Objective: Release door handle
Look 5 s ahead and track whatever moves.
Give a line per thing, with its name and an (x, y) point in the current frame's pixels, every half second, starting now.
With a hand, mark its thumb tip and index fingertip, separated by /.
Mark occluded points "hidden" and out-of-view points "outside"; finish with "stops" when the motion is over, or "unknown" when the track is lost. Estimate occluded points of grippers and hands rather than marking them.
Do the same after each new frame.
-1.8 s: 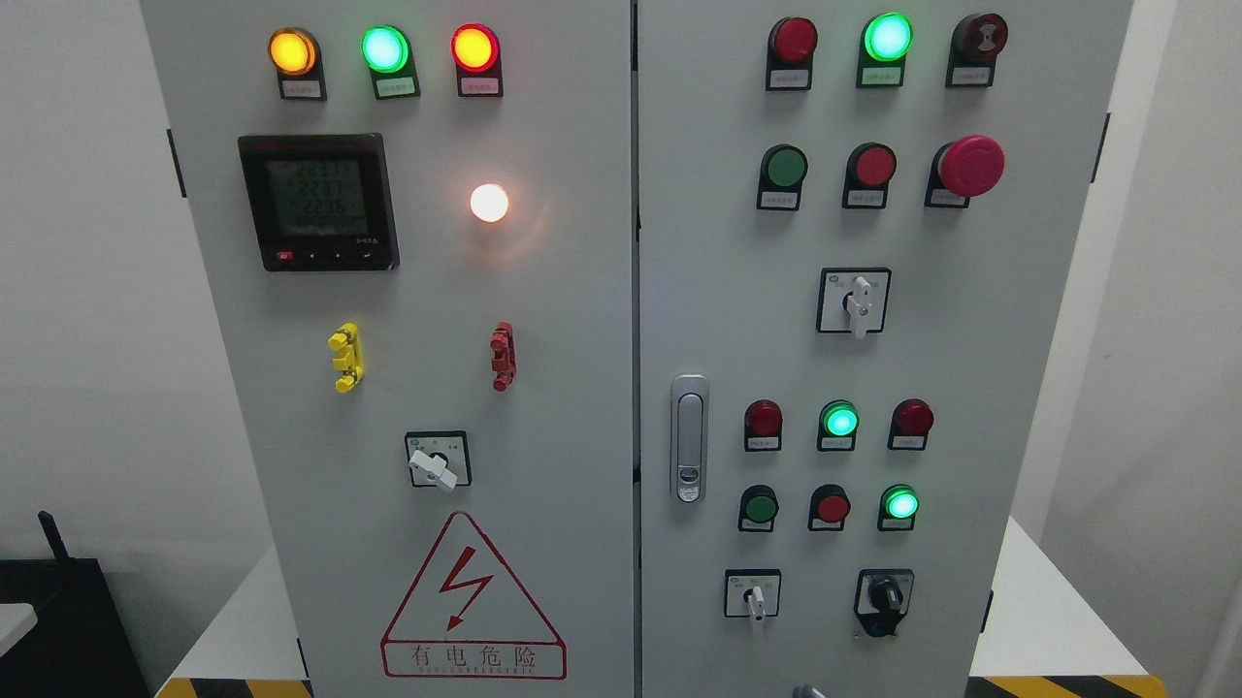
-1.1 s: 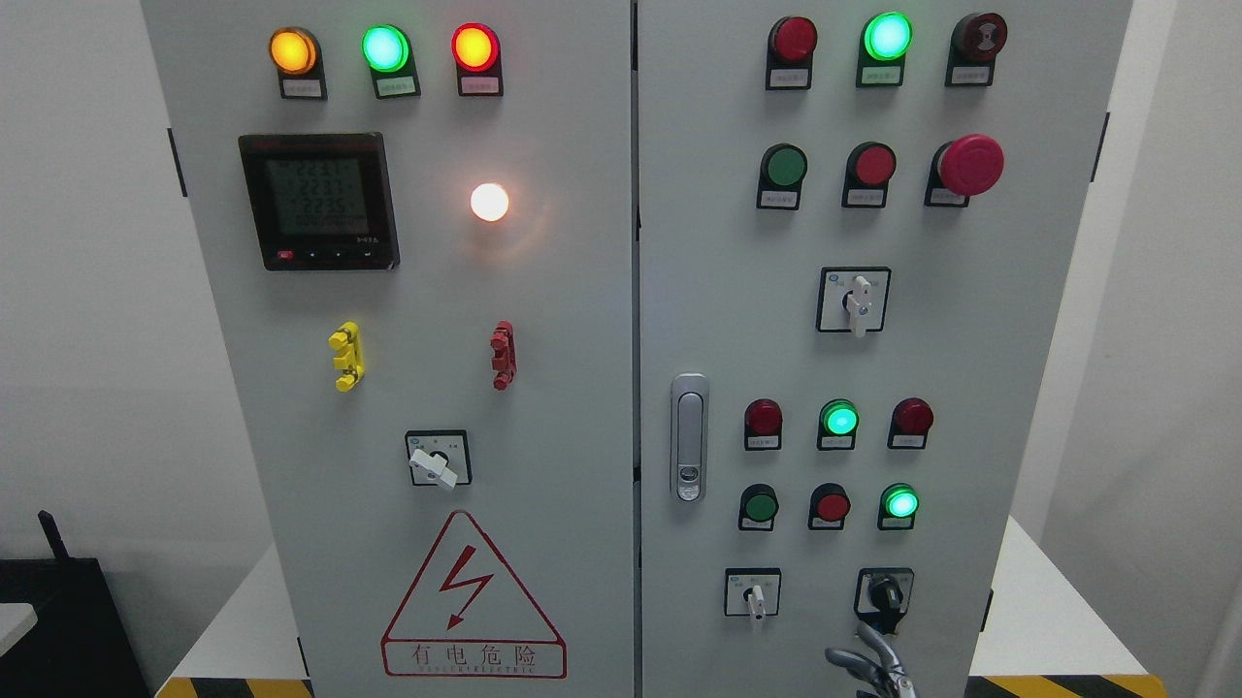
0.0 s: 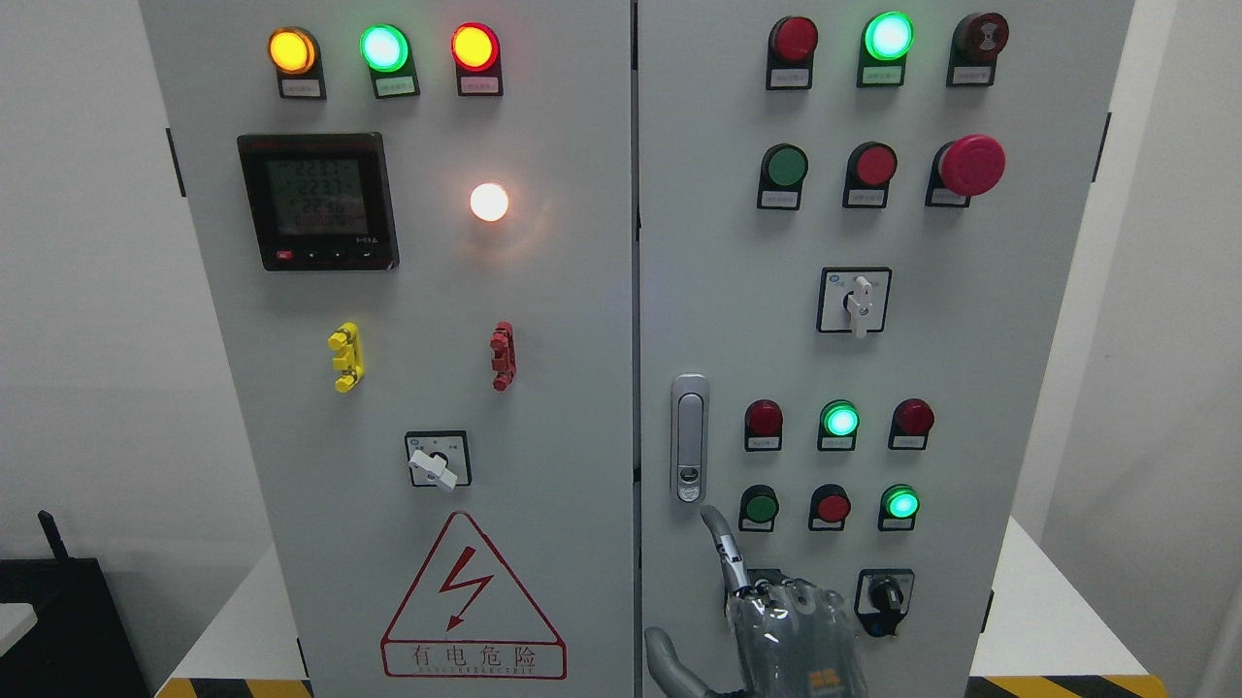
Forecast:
right robot hand: (654, 632)/(708, 512) (643, 616)/(691, 499) (640, 611)/(687, 495) (642, 605)/(688, 492) (643, 601)/(689, 491) (644, 603)/(689, 491) (644, 605)/(689, 491) (646, 606)/(689, 490) (647, 602)/(691, 488) (650, 596)/(695, 489) (660, 578)/(705, 513)

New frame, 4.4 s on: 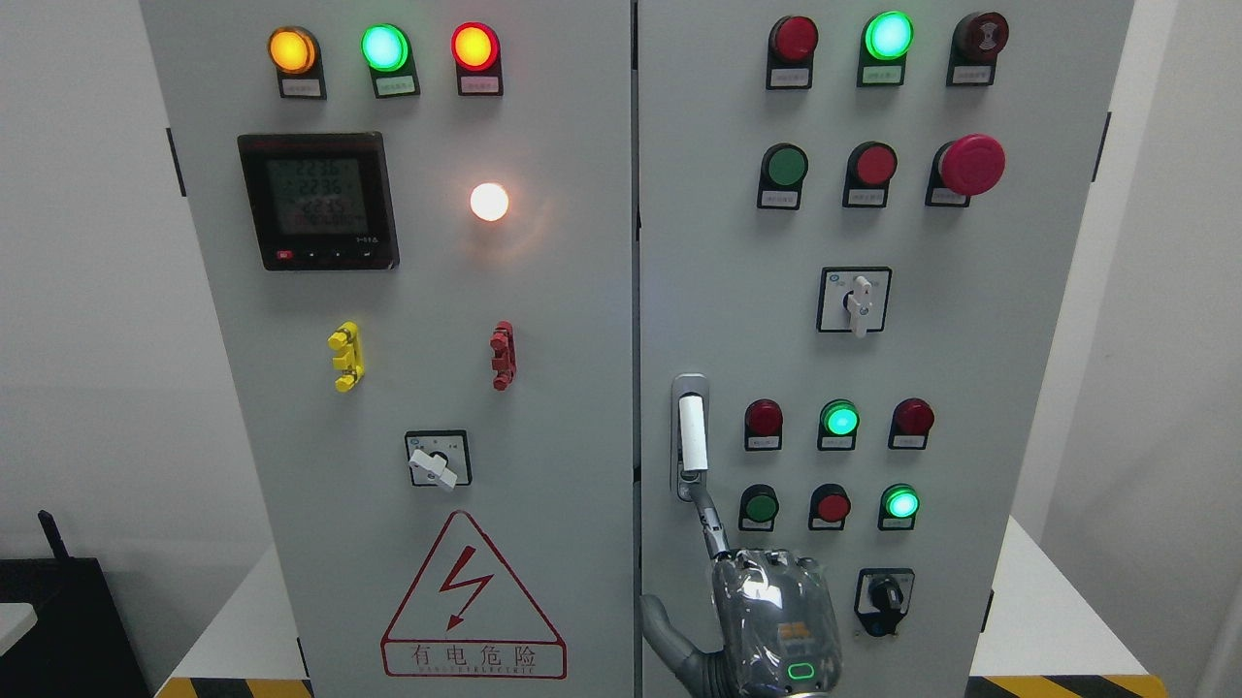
right robot hand: (648, 599)/(693, 485) (658, 582)/(703, 509) (668, 564)/(713, 533) (677, 547)/(724, 556) (680, 510)/(734, 547) (677, 488)/(738, 539) (672, 483)/(736, 532) (673, 473)/(737, 525) (673, 467)/(737, 522) stops

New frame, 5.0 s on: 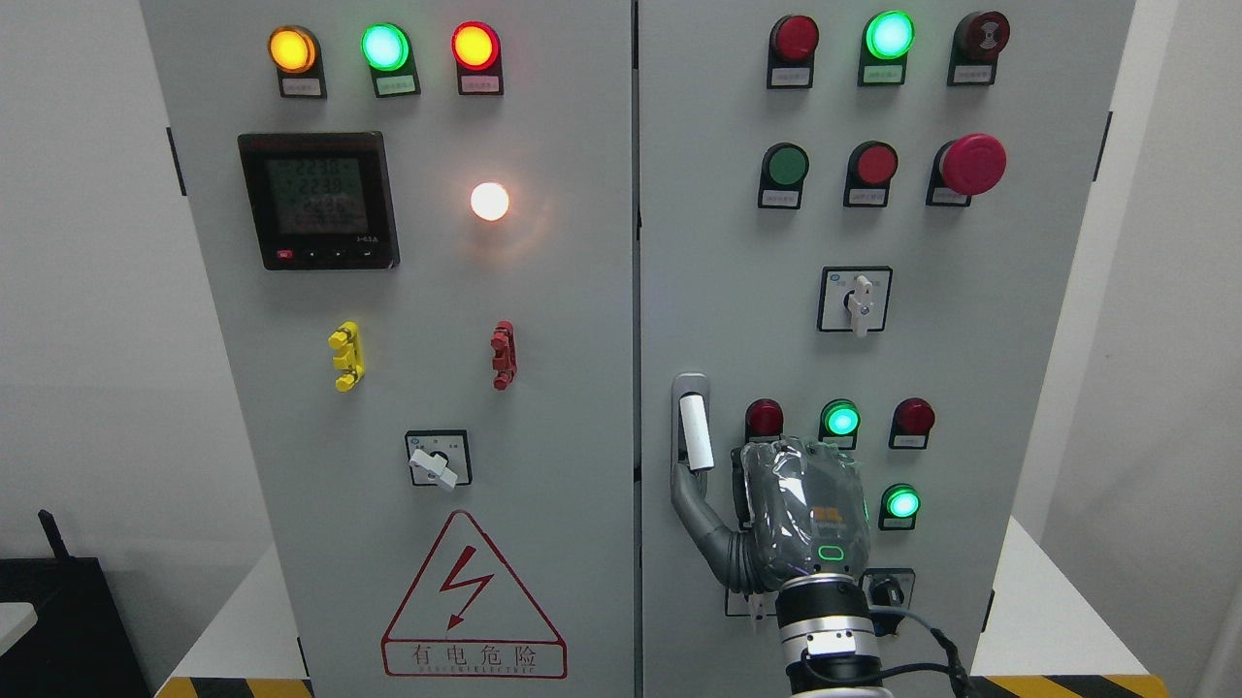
silver door handle: (697, 430) (698, 430) (701, 430) (704, 429) (707, 427) (709, 425) (711, 423) (714, 420) stops
right robot hand: (681, 461)/(743, 522) (684, 461)/(747, 522) (690, 463)/(754, 520) (699, 462)/(762, 517) (708, 459)/(769, 513) (718, 457)/(777, 510) (724, 451)/(782, 506) (730, 445)/(788, 498) (734, 439)/(792, 491) (737, 436)/(798, 491) (754, 497)/(805, 530)

